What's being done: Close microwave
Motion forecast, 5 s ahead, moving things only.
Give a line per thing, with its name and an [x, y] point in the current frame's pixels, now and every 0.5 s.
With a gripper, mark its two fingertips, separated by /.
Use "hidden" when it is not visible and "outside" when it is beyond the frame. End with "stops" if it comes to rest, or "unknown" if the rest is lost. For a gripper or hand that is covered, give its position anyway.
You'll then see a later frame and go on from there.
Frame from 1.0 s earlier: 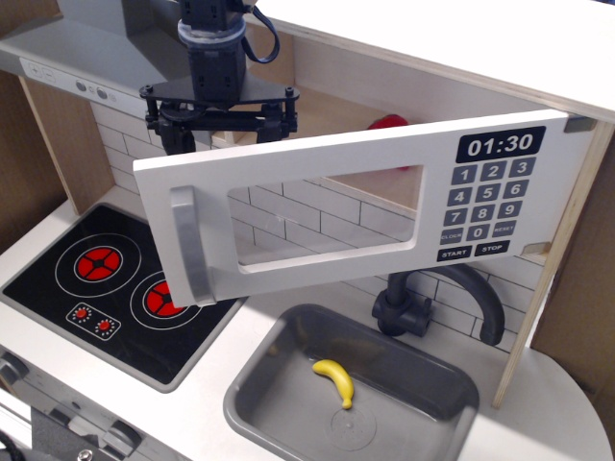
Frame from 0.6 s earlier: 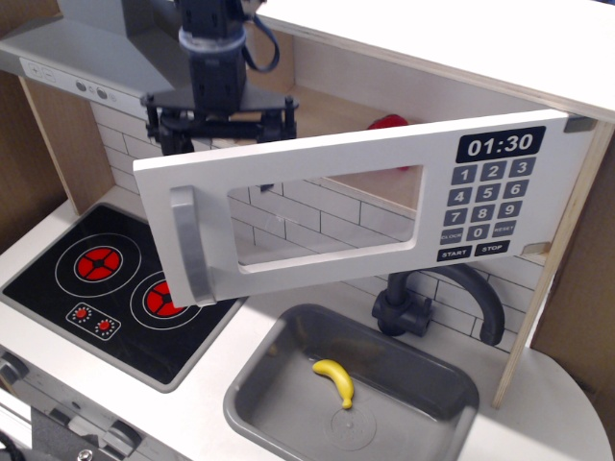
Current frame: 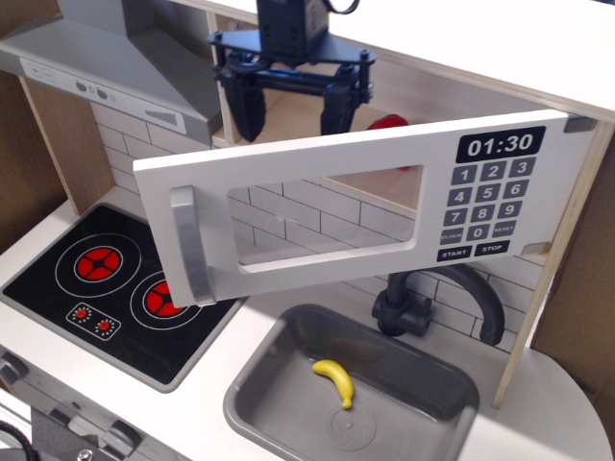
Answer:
white microwave door: [372, 208] [372, 208] [372, 208] [369, 199] [367, 189] [367, 189] [366, 174] [373, 147] [377, 140] [378, 139] [383, 131]
black robot gripper: [251, 142]/[331, 157] [282, 109]/[365, 126] [276, 140]/[354, 168] [276, 122]/[358, 149] [277, 105]/[362, 131] [287, 184]/[376, 216] [294, 203]/[373, 230] [292, 168]/[363, 193] [266, 184]/[335, 208] [260, 176]/[327, 197] [275, 161]/[340, 181]

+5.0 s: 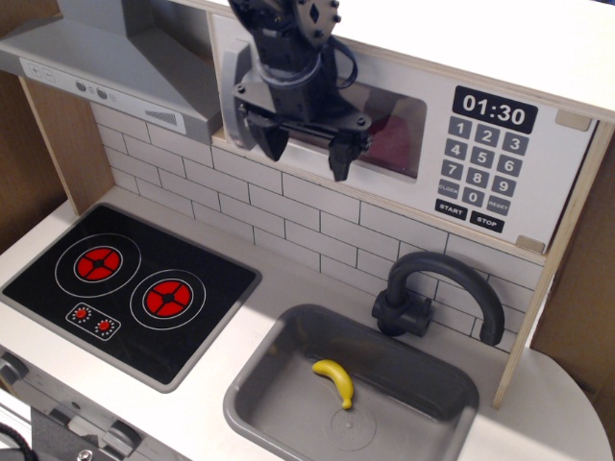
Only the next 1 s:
black robot gripper: [275, 161]/[340, 181] [267, 167]/[333, 186] [231, 183]/[298, 203]

